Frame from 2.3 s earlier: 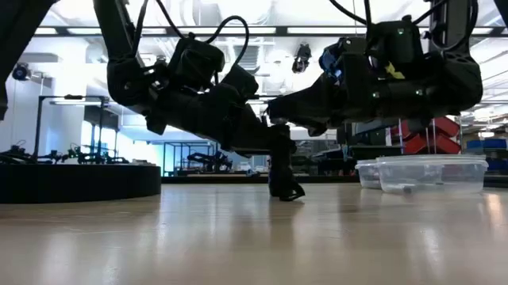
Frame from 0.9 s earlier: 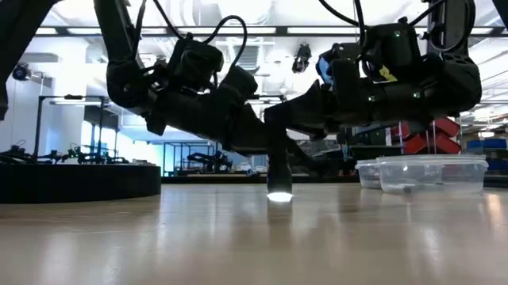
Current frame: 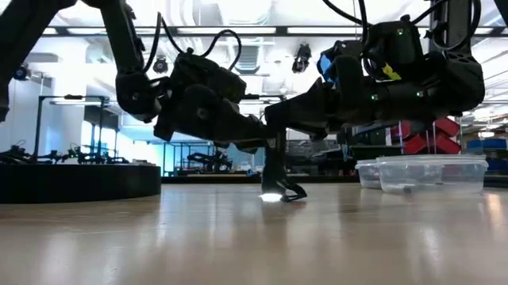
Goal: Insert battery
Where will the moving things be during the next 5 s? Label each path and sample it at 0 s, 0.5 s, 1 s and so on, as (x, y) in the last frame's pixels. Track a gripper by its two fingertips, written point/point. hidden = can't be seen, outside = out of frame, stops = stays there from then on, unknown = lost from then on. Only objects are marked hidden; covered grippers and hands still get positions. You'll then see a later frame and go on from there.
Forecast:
left gripper: (272, 135)/(262, 149) (267, 138)/(256, 150) (269, 146)/(259, 152) (276, 148)/(268, 152) (280, 150)/(279, 148) (282, 151)/(282, 148) (284, 153)/(283, 150) (284, 153)/(283, 150) (283, 154)/(278, 147) (281, 156)/(269, 142) (279, 158)/(261, 138)
right gripper: (266, 114)/(268, 122) (263, 114)/(266, 122) (263, 114)/(266, 122) (264, 115)/(266, 122) (263, 116)/(266, 122) (262, 118)/(266, 124) (262, 122)/(266, 126) (261, 124)/(266, 127) (259, 124)/(264, 127) (256, 123)/(261, 127) (253, 121)/(258, 127)

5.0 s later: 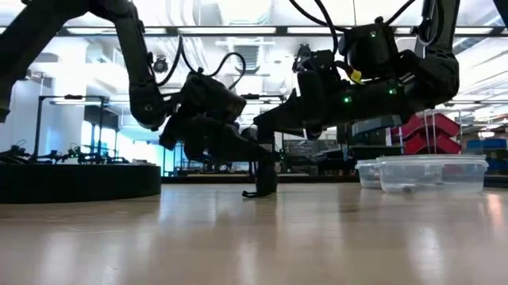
left gripper: (279, 158)/(261, 138) (282, 155)/(270, 142) (283, 154)/(277, 144) (284, 152)/(281, 145) (282, 151)/(281, 145) (267, 148)/(261, 142) (260, 146)/(250, 141) (267, 147)/(260, 142) (276, 148)/(274, 144) (278, 149)/(277, 145) (273, 148)/(271, 143)
right gripper: (253, 121)/(258, 127) (254, 122)/(259, 127) (255, 124)/(260, 128) (256, 127)/(261, 129) (256, 129)/(260, 131) (248, 126)/(252, 131) (244, 124)/(249, 130) (250, 126)/(254, 131) (255, 130)/(261, 132) stops

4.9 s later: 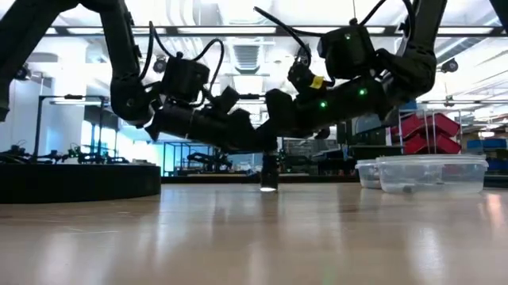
black flashlight with wrist strap: (270, 158) (260, 159) (261, 159) (263, 159) (266, 159) (269, 159) (273, 159) (268, 159) (270, 159) (273, 159) (277, 159)
left gripper: (276, 148)/(275, 144) (259, 146)/(251, 139) (261, 147)/(254, 141) (263, 148)/(258, 144) (265, 150)/(260, 146) (266, 151)/(263, 148) (267, 153)/(265, 150) (262, 149)/(255, 144) (273, 153)/(263, 143) (280, 154)/(272, 144) (285, 153)/(280, 146)
right gripper: (256, 131)/(261, 132) (245, 127)/(250, 131) (245, 127)/(251, 131) (246, 127)/(251, 131) (247, 127)/(253, 131) (250, 129)/(256, 132) (253, 131)/(259, 133) (250, 129)/(255, 132) (254, 126)/(260, 130) (258, 127)/(264, 129) (261, 128)/(267, 130)

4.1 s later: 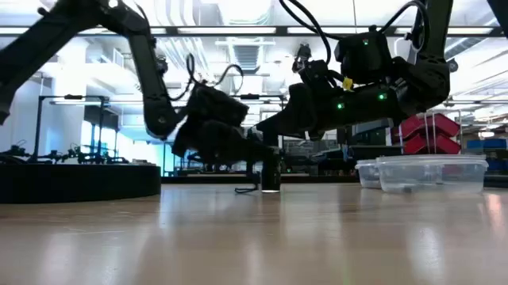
black flashlight with wrist strap: (271, 159) (274, 159) (278, 159) (281, 158) (285, 158) (285, 157) (286, 156) (293, 155) stops
left gripper: (275, 154)/(265, 143) (281, 154)/(274, 145) (286, 153)/(282, 146) (291, 152)/(291, 147) (296, 154)/(298, 150) (298, 154)/(299, 150) (300, 151)/(302, 146) (308, 149)/(311, 144) stops
right gripper: (256, 126)/(261, 129) (259, 127)/(264, 130) (262, 128)/(267, 130) (265, 129)/(271, 131) (270, 131)/(276, 131) (273, 125)/(278, 125) (281, 100)/(284, 102) (282, 106)/(286, 106) (283, 120)/(289, 120) (286, 122)/(292, 122) (288, 124)/(295, 124)

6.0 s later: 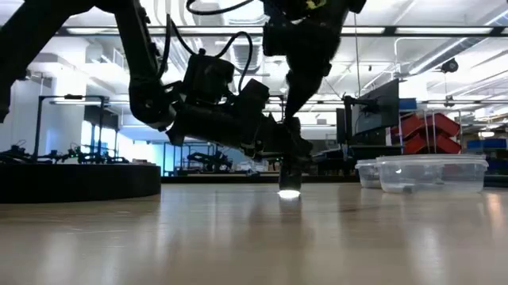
left gripper: (310, 150)/(312, 145) (314, 152)/(313, 144) (317, 155)/(315, 143) (316, 156)/(314, 145) (313, 156)/(312, 149) (313, 158)/(312, 151) (313, 157)/(311, 152) (313, 156)/(304, 149) (313, 158)/(303, 151) (313, 161)/(303, 154) (313, 163)/(303, 158)
right gripper: (286, 118)/(290, 117) (285, 120)/(289, 119) (284, 122)/(289, 122) (283, 125)/(289, 125) (282, 129)/(289, 128) (281, 133)/(289, 132) (280, 133)/(288, 132) (281, 134)/(289, 132) (280, 131)/(290, 129) (278, 127)/(290, 125) (277, 123)/(290, 120)

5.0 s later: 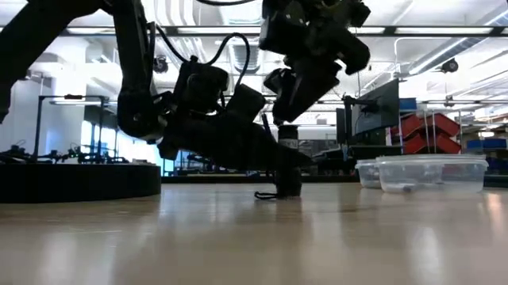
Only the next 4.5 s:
left gripper: (313, 163)/(303, 158) (312, 164)/(303, 158) (312, 164)/(303, 158) (312, 164)/(303, 158) (312, 164)/(303, 158) (312, 164)/(303, 158) (313, 163)/(302, 157) (315, 161)/(299, 155) (317, 159)/(297, 152) (315, 157)/(296, 151)
right gripper: (277, 123)/(290, 120) (280, 130)/(292, 129) (280, 130)/(290, 130) (279, 130)/(289, 129) (279, 129)/(288, 128) (280, 129)/(289, 128) (279, 127)/(289, 126) (278, 123)/(288, 123) (275, 120)/(287, 120) (274, 130)/(283, 130)

